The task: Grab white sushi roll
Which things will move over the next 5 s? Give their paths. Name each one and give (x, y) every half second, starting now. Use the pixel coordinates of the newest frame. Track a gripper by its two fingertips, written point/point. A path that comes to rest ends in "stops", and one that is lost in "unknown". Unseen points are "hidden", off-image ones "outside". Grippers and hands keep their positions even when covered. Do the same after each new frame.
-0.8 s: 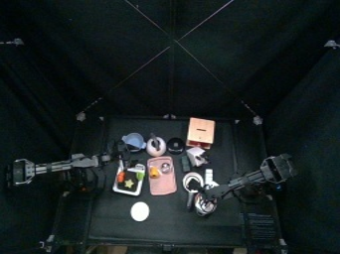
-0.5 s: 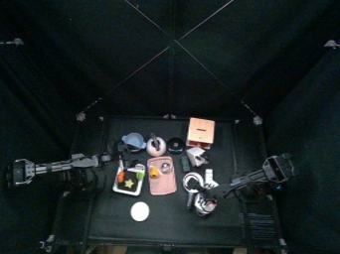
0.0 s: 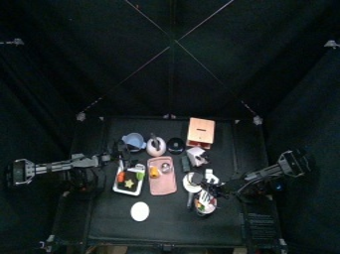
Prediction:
robot's right gripper: (196, 198)/(202, 187) (195, 183)/(200, 172) (200, 164)/(207, 156) (205, 151)/(213, 146) (208, 155)/(216, 151) (208, 155)/(216, 152) (207, 151)/(215, 148) (209, 152)/(217, 151) (214, 163)/(223, 162) (205, 176)/(213, 174) (207, 176)/(217, 174)

